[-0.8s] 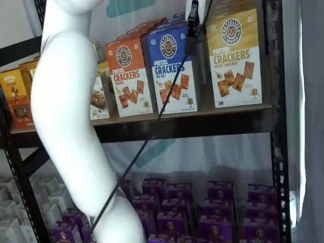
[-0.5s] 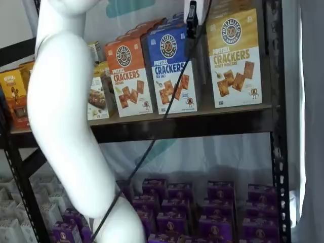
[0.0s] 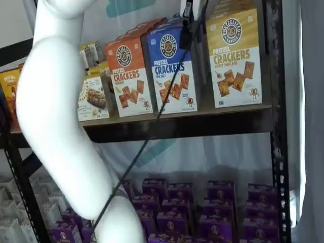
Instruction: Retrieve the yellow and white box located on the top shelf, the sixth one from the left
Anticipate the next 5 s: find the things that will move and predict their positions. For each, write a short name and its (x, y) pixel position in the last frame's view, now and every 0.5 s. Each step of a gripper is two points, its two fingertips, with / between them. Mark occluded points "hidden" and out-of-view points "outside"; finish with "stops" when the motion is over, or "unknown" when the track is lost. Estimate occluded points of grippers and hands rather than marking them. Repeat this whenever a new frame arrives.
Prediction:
gripper: (186, 47)/(193, 28) (193, 32)/(200, 8) (207, 25)/(211, 4) (214, 30)/(216, 10) (219, 35)/(220, 16) (218, 36)/(220, 20) (218, 39)/(219, 25) (217, 42)/(218, 27) (217, 39)/(218, 27) (217, 37)/(218, 26) (217, 36)/(218, 25)

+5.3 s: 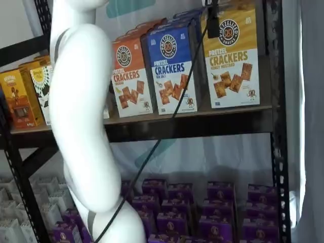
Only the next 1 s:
yellow and white pretzel cracker box: (231, 58) (225, 61) (212, 72)
gripper: (214, 34)/(215, 23) (206, 36)/(209, 26) (191, 44)/(194, 34)

